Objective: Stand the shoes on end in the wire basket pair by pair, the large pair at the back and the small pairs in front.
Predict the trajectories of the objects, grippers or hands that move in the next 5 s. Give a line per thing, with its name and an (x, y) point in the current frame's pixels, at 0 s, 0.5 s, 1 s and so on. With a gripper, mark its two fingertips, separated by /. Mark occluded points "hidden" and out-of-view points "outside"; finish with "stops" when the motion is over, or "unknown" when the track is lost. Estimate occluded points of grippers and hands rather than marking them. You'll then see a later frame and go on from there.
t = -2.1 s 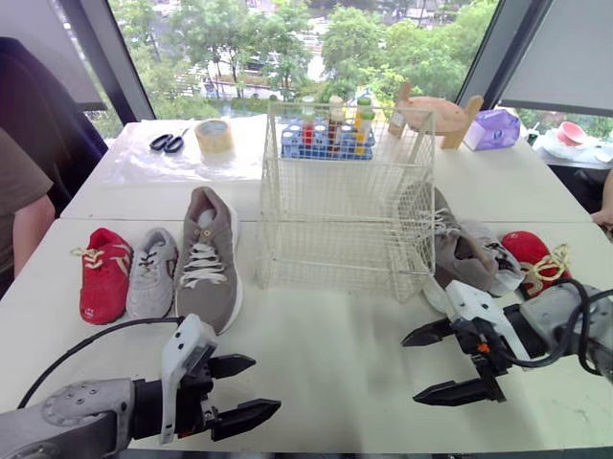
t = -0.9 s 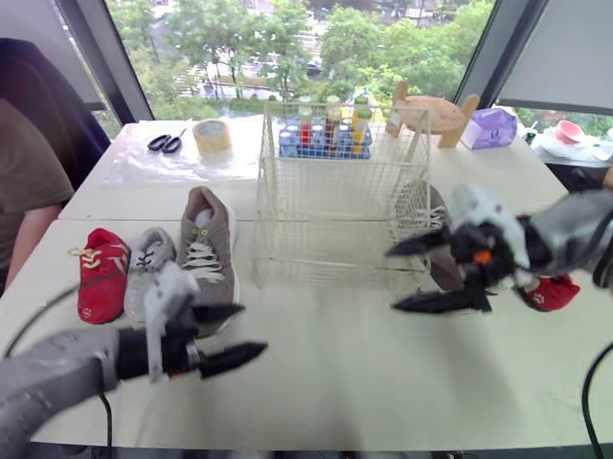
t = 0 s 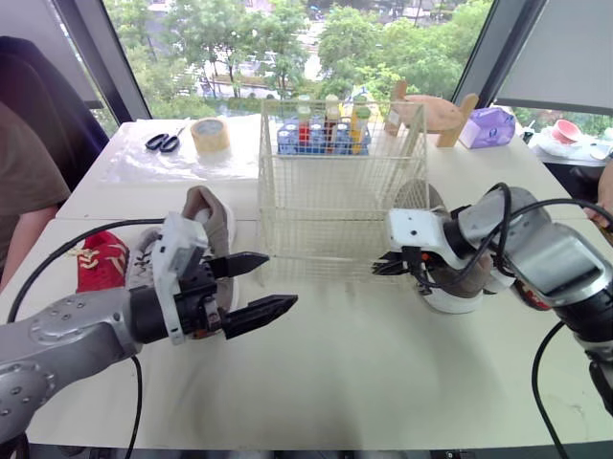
white wire basket: (343, 194) (310, 189) (317, 191) (320, 192) (320, 192) (318, 193) (310, 194) (311, 188) stops
large grey sneaker: (443, 249) (443, 249) (443, 249) (443, 249) (441, 248) (432, 248) (428, 225) (428, 119) (309, 63) (287, 80) (285, 79)
small white shoe: (488, 256) (488, 256) (488, 256) (486, 256) (480, 254) (474, 253) (466, 252) (474, 245) stops
left gripper: (269, 257)/(298, 297) (274, 256)/(301, 296) (279, 251)/(307, 284) (301, 274)/(327, 308) (309, 298)/(334, 335) (307, 301)/(332, 339) (302, 286)/(326, 320) (261, 201)/(275, 209) (155, 55)/(150, 16) (152, 61)/(158, 17) (170, 73)/(177, 54)
right gripper: (375, 261)/(372, 272) (345, 255)/(341, 266) (425, 152)/(398, 178) (479, 182)/(439, 196) (481, 231)/(439, 239) (466, 245)/(431, 251) (456, 229)/(443, 231) (472, 119)/(462, 125) (393, 24)/(380, 42) (373, 46)/(359, 76) (387, 39)/(374, 62)

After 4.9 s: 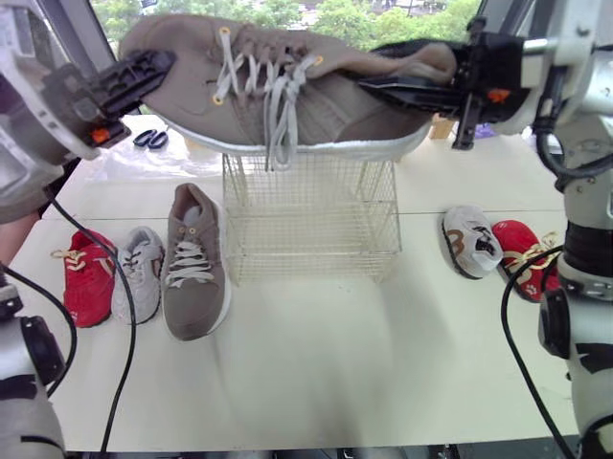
large grey sneaker: (285, 88) (277, 44) (249, 8) (271, 20) (286, 26) (318, 41) (343, 50) (389, 13) (367, 45) (348, 82) (345, 102)
left gripper: (168, 75)/(175, 54) (176, 57)/(177, 41) (169, 27)/(166, 10) (188, 67)/(187, 51) (193, 76)/(192, 62) (214, 92)/(216, 79) (228, 103)/(232, 92) (236, 164)/(263, 170) (228, 203)/(260, 212) (228, 210)/(260, 218) (230, 212)/(261, 219)
right gripper: (369, 52)/(356, 82) (426, 9)/(413, 4) (359, 44)/(357, 16) (343, 36)/(344, 3) (336, 34)/(333, 4) (339, 39)/(342, 17) (345, 41)/(353, 25) (414, 8)/(420, 5) (376, 42)/(368, 53) (360, 54)/(340, 84) (376, 66)/(354, 104)

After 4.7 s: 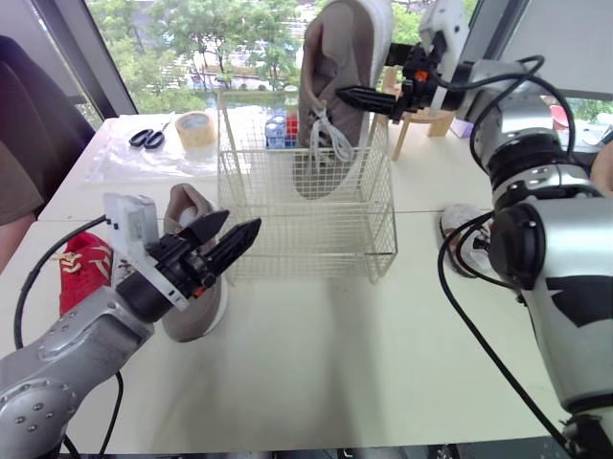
large grey sneaker: (342, 96) (347, 106) (353, 116) (356, 122) (359, 122) (362, 122) (362, 122) (362, 122) (362, 122) (362, 122) (368, 122)
large grey sneaker: (197, 262) (197, 262) (197, 262) (197, 262) (196, 260) (193, 258) (193, 258) (195, 257) (201, 252) (176, 164) (207, 46)
left gripper: (230, 211)/(262, 219) (231, 212)/(261, 219) (231, 213)/(261, 219) (197, 195)/(217, 200) (157, 175)/(166, 182) (177, 186)/(186, 195) (180, 180)/(189, 189) (196, 179)/(205, 190) (194, 199)/(202, 207) (151, 125)/(160, 133) outside
right gripper: (359, 55)/(335, 93) (387, 73)/(367, 112) (414, 91)/(398, 130) (429, 100)/(420, 147) (401, 143)/(403, 201) (362, 211)/(368, 269) (362, 208)/(363, 265) (361, 203)/(359, 259) (362, 203)/(358, 258) (362, 205)/(358, 259) (383, 171)/(371, 223)

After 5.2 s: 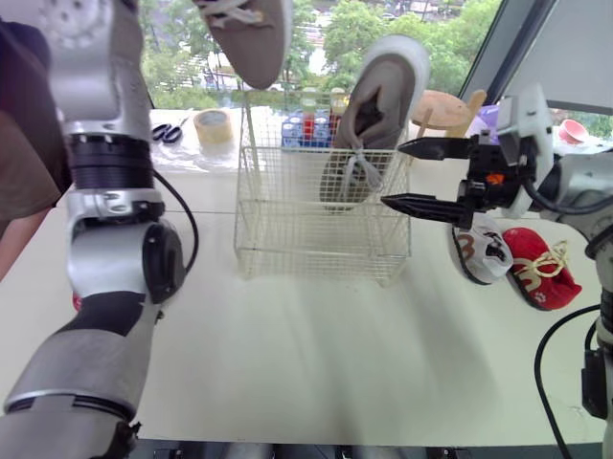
large grey sneaker: (372, 122) (372, 122) (372, 122) (372, 122) (372, 122) (369, 123) (359, 124) stops
large grey sneaker: (239, 5) (283, 19) (280, 65) (278, 99) (280, 122) (276, 123) (268, 126) stops
small white shoe: (479, 247) (479, 247) (479, 247) (479, 247) (479, 247) (477, 246) (469, 245) (471, 247) (480, 237) (493, 218) (489, 188)
left gripper: outside outside (259, 31)/(271, 34) (267, 73)/(282, 77) (239, 113)/(269, 122) (206, 154)/(247, 170) (286, 236)/(316, 264) (312, 259)/(342, 293) (302, 246)/(332, 277) (277, 217)/(305, 240) (257, 180)/(281, 192)
right gripper: (397, 148)/(380, 199) (418, 143)/(396, 192) (415, 147)/(393, 194) (415, 151)/(393, 198) (416, 158)/(394, 199) (445, 171)/(417, 195) (501, 234)/(464, 232) (496, 254)/(464, 250) (492, 243)/(466, 242) (498, 219)/(479, 220) (489, 187)/(475, 193)

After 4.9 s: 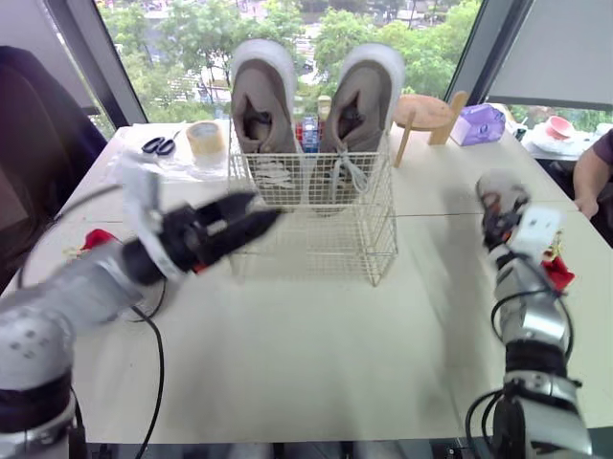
small white shoe: (504, 203) (429, 131) (355, 60) (317, 30) (289, 10) (288, 6) (299, 13) (321, 10) (395, 78) (360, 188) (359, 188)
left gripper: (257, 194)/(284, 211) (257, 124)/(269, 115) (257, 54)/(254, 19) (239, 26)/(236, 0) (218, 7)/(216, 0) (232, 20)/(237, 19) (257, 62)/(269, 61) (270, 120)/(288, 118) (237, 211)/(272, 219) (232, 206)/(268, 213) (225, 205)/(260, 212)
right gripper: (503, 199)/(488, 203) (433, 141)/(420, 154) (364, 83)/(351, 104) (359, 65)/(356, 64) (371, 56)/(380, 25) (364, 43)/(377, 5) (371, 26)/(379, 2) (391, 0)/(395, 0) (428, 24)/(421, 38) (375, 144)/(374, 167) (391, 122)/(386, 172)

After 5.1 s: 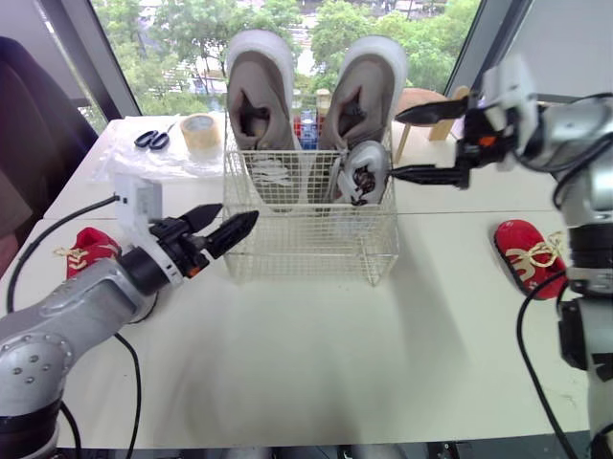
small white shoe: (144, 271) (144, 271) (144, 271) (147, 271) (150, 214) (182, 142) (253, 120) (263, 152) (262, 177) (263, 187) (267, 188)
left gripper: (223, 205)/(259, 212) (144, 203)/(172, 218) (139, 249)/(167, 254) (153, 253)/(167, 256) (150, 196)/(163, 201) (165, 103)/(182, 100) (262, 86)/(279, 82) (266, 128)/(286, 123) (249, 167)/(293, 165) (213, 163)/(261, 173) (178, 138)/(214, 160)
right gripper: (395, 118)/(388, 173) (389, 132)/(397, 198) (367, 187)/(383, 251) (357, 207)/(365, 270) (360, 201)/(366, 254) (358, 186)/(359, 233) (363, 183)/(362, 228) (368, 186)/(368, 231) (372, 188)/(370, 232) (380, 186)/(375, 227) (390, 184)/(381, 220)

